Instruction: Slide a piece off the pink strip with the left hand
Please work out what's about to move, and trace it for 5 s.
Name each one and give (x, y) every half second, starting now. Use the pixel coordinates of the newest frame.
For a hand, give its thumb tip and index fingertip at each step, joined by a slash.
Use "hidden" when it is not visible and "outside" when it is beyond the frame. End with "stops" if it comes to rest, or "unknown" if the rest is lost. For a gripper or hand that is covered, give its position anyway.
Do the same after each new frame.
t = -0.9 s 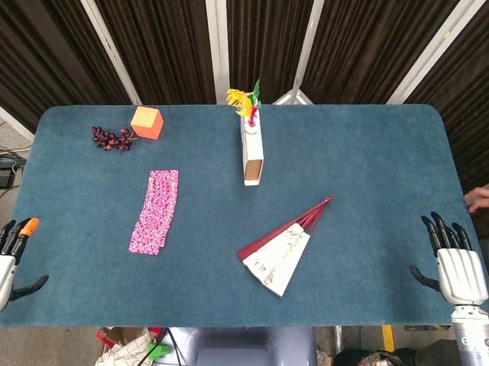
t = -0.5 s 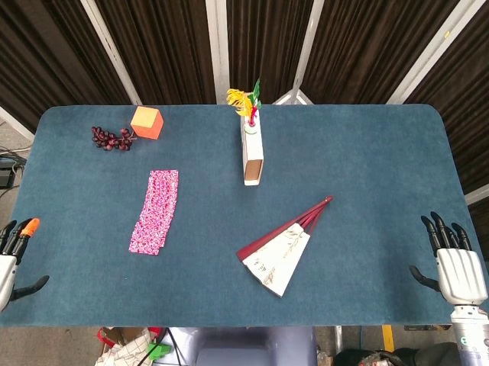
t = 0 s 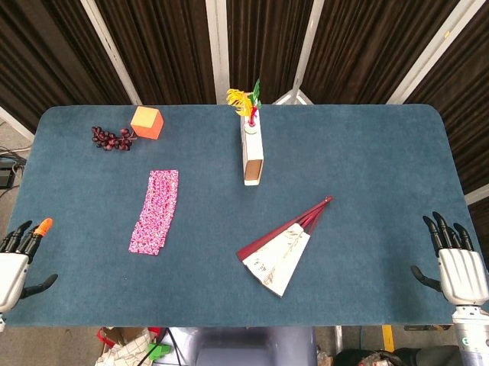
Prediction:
pink patterned card: (145, 243) (145, 243) (145, 243) (145, 243) (145, 243) (144, 242) (138, 252) (128, 263) (124, 267) stops
left robot hand: (57, 275)/(50, 220) (59, 264)/(72, 226) (82, 267)/(100, 238) (101, 257)/(118, 232) (123, 260)/(140, 238) (128, 262)/(144, 241) (122, 273)/(139, 250) (112, 282)/(128, 259) (117, 266)/(135, 240) (128, 252)/(144, 230) (130, 253)/(146, 232)

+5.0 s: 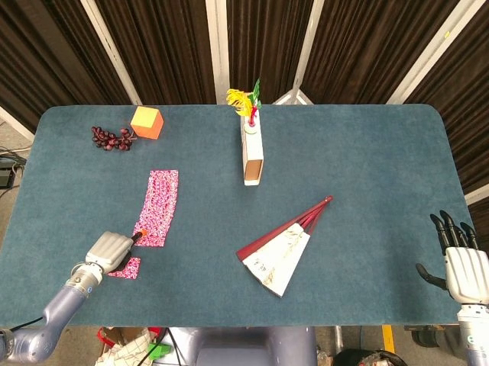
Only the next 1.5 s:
pink patterned card: (150, 236) (125, 238) (102, 240) (89, 240)
left robot hand: (130, 253)/(146, 232) (106, 257)/(122, 235) (86, 259)/(100, 232) (78, 261)/(89, 226)

